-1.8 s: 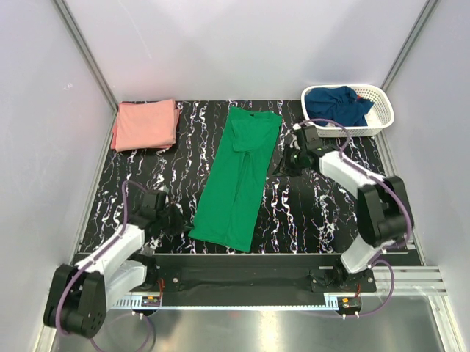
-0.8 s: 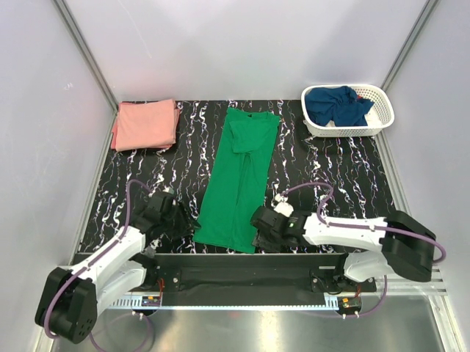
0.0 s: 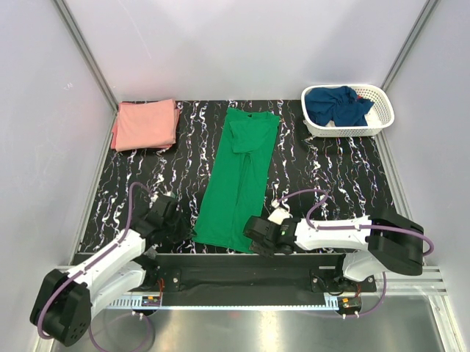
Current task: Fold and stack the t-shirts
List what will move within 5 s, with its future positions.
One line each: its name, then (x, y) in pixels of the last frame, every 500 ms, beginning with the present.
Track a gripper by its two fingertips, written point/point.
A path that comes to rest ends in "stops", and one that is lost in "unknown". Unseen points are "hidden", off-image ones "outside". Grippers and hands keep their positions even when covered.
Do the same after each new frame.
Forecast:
green t-shirt: (238, 181) (238, 180) (241, 169) (243, 162) (244, 155) stops
robot's left gripper: (194, 234)/(195, 233) (197, 232)/(197, 232) (206, 210)/(206, 210) (212, 176)/(212, 176) (215, 155)/(215, 155) (217, 151)/(217, 151) (221, 146)/(221, 146) (219, 149)/(222, 146) (216, 138)/(220, 134) (202, 168)/(209, 163) (213, 172)/(214, 171)
robot's right gripper: (251, 248)/(254, 249) (254, 247)/(254, 247) (262, 218)/(262, 218) (272, 183)/(272, 183) (272, 165)/(272, 165) (271, 160)/(271, 160) (274, 155)/(274, 155) (275, 157)/(275, 157) (276, 145)/(280, 146) (273, 156)/(279, 158) (271, 180)/(277, 183)

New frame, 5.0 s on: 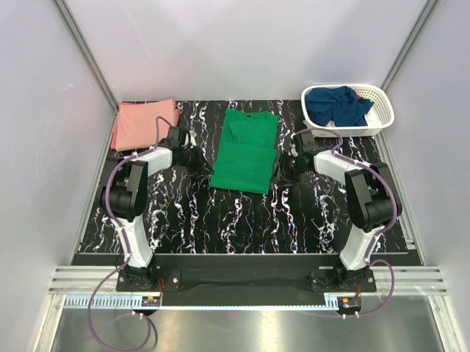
green t-shirt: (245, 152) (243, 160) (241, 168) stops
robot's left gripper: (213, 172)/(214, 172) (214, 189)/(214, 189) (212, 202)/(213, 201) (205, 163)/(213, 159) (207, 170)/(214, 167) (211, 169)/(215, 167) (215, 167)/(215, 167) (213, 163)/(213, 163) (210, 168)/(210, 168) (208, 168)/(209, 168) (200, 173)/(208, 168)
robot's right gripper: (271, 182)/(277, 184) (269, 195)/(271, 196) (270, 204)/(273, 205) (267, 172)/(273, 174) (270, 165)/(276, 167) (267, 166)/(271, 168) (269, 166)/(269, 166) (268, 163)/(268, 163) (267, 160)/(267, 160) (266, 161)/(266, 161) (268, 161)/(275, 165)

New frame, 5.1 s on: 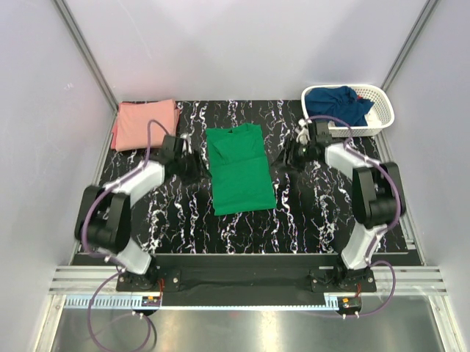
green t-shirt: (239, 170) (239, 170) (238, 173) (238, 173) (238, 173) (238, 173) (238, 173) (238, 173) (238, 179) (237, 179) (237, 174)
robot's left gripper: (200, 181)/(211, 177) (209, 207)/(219, 202) (204, 211)/(212, 207) (203, 215)/(214, 210) (209, 213)/(212, 211) (206, 215)/(214, 211) (212, 215)/(212, 215) (212, 215)/(212, 215) (209, 218)/(209, 218) (207, 220)/(207, 220) (206, 198)/(206, 198)
robot's right gripper: (272, 167)/(279, 171) (270, 198)/(278, 201) (270, 214)/(272, 215) (270, 213)/(276, 216) (271, 216)/(271, 216) (268, 215)/(271, 216) (266, 214)/(271, 216) (269, 216)/(269, 216) (273, 219)/(273, 219) (275, 216)/(275, 216) (274, 194)/(274, 194)

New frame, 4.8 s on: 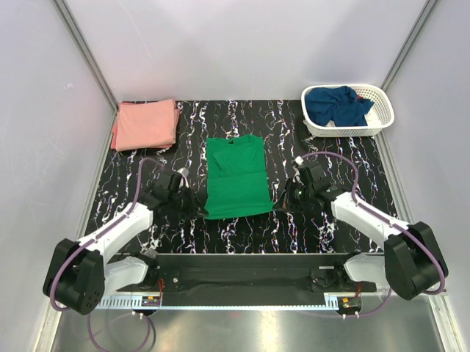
green t-shirt: (237, 178) (236, 169) (235, 159) (236, 156) (236, 151) (236, 147) (238, 147) (238, 148) (236, 153) (236, 153) (237, 157)
robot's left gripper: (207, 213)/(207, 213) (203, 185)/(203, 185) (203, 146)/(203, 146) (209, 138)/(209, 138) (206, 127)/(207, 127) (197, 129)/(202, 124) (208, 150)/(214, 147) (209, 164)/(213, 161) (215, 177)/(220, 174) (205, 170)/(212, 166) (215, 182)/(215, 182)
robot's right gripper: (275, 208)/(275, 208) (270, 177)/(270, 177) (269, 144)/(269, 144) (267, 137)/(267, 137) (261, 128)/(261, 128) (268, 133)/(271, 134) (266, 138)/(277, 144) (265, 149)/(270, 152) (266, 161)/(271, 164) (260, 155)/(268, 158) (267, 179)/(267, 179)

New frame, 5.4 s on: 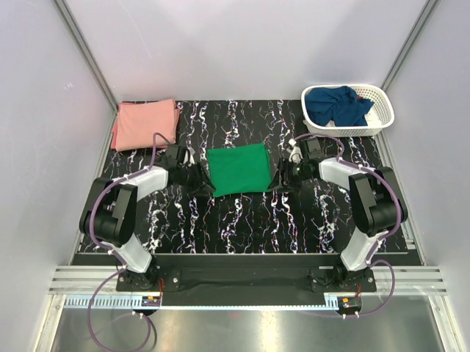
robot's left gripper: (207, 193)/(214, 189) (201, 155)/(209, 152) (204, 154)/(212, 152) (210, 150)/(212, 149) (213, 152)/(213, 152) (214, 152)/(214, 152) (214, 151)/(214, 151) (215, 151)/(215, 151) (216, 142)/(216, 142) (216, 145)/(221, 142) (201, 147)/(209, 143)
robot's right gripper: (269, 189)/(277, 191) (260, 148)/(268, 149) (258, 153)/(266, 154) (258, 154)/(264, 155) (257, 154)/(263, 154) (257, 152)/(265, 152) (256, 151)/(264, 151) (260, 150)/(260, 150) (264, 145)/(264, 145) (270, 151)/(274, 152) (271, 149)/(285, 154)

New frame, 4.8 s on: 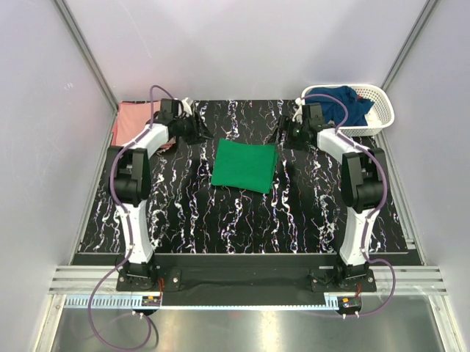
green t-shirt: (245, 166) (245, 166) (241, 166) (237, 166) (234, 166) (233, 166) (233, 167) (234, 168) (230, 170) stops
robot's left gripper: (206, 141)/(213, 138) (200, 169)/(207, 165) (205, 172)/(213, 167) (200, 169)/(209, 164) (201, 167)/(210, 162) (206, 166)/(214, 161) (212, 164)/(212, 164) (211, 164)/(211, 164) (207, 160)/(207, 160) (196, 175)/(207, 169) (196, 173)/(206, 167)
robot's right gripper: (269, 143)/(283, 147) (269, 163)/(280, 167) (268, 167)/(268, 167) (260, 163)/(260, 163) (258, 162)/(259, 162) (258, 161)/(259, 162) (256, 161)/(259, 162) (256, 153)/(268, 158) (262, 145)/(277, 149) (263, 155)/(278, 161) (264, 154)/(279, 159)

